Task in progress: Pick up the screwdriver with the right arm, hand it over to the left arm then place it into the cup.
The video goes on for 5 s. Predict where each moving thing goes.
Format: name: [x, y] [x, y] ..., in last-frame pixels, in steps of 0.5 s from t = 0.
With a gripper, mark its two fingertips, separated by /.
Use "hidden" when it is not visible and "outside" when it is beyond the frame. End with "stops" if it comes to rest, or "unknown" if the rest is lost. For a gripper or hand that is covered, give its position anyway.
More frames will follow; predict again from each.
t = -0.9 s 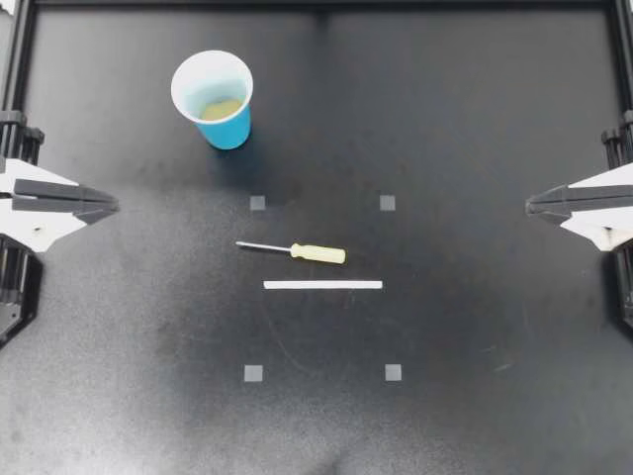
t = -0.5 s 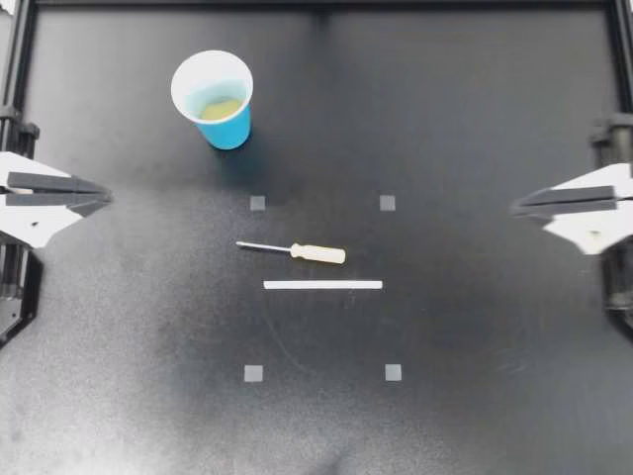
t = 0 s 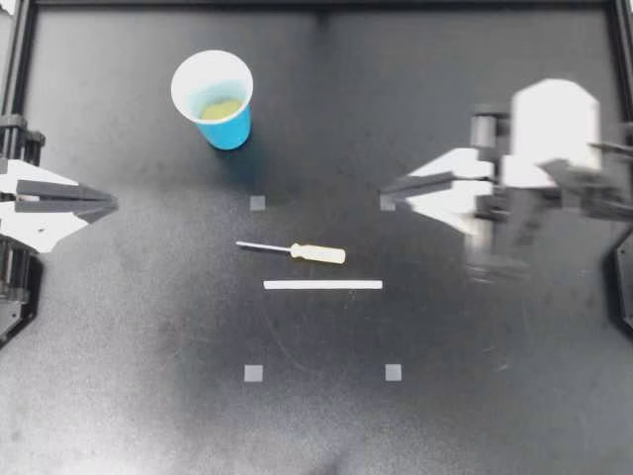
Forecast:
yellow-handled screwdriver: [297, 251] [297, 251] [297, 251] [297, 251] [296, 251] [295, 250] [287, 210] [280, 222] [250, 214] [247, 215] [243, 205]
robot's left gripper: [101, 199]/[100, 209] [102, 202]/[102, 212] [102, 202]/[102, 212] [103, 204]/[103, 214] [103, 204]/[102, 214] [124, 174]/[119, 250] [163, 172]/[162, 245] [201, 169]/[202, 240] [221, 168]/[222, 238] [222, 202]/[222, 208] [221, 204]/[221, 210]
robot's right gripper: [393, 194]/[394, 187] [307, 241]/[316, 187] [299, 261]/[307, 214] [298, 266]/[305, 221] [301, 264]/[305, 240] [302, 254]/[303, 246] [309, 223]/[310, 213] [300, 231]/[300, 221] [269, 226]/[270, 215] [267, 223]/[268, 212] [264, 243]/[272, 174]

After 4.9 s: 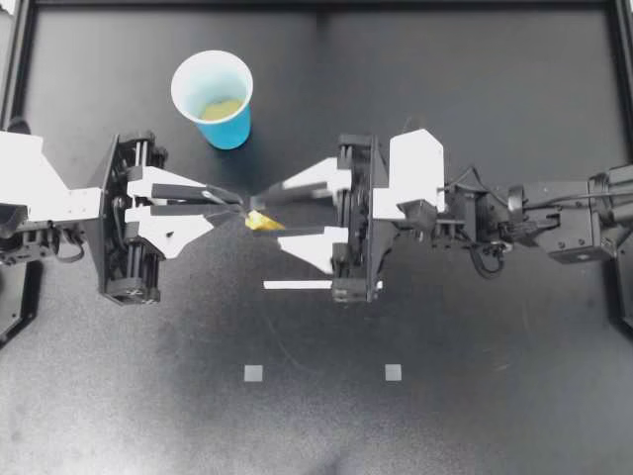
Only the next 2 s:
yellow-handled screwdriver: [247, 216] [226, 160] [205, 104] [195, 81] [201, 102]
robot's left gripper: [222, 203]/[222, 209] [213, 180]/[213, 186] [180, 71]/[183, 76] [181, 48]/[185, 53] [171, 22]/[205, 63]
robot's right gripper: [265, 237]/[271, 183] [303, 236]/[309, 165] [350, 227]/[355, 156] stops

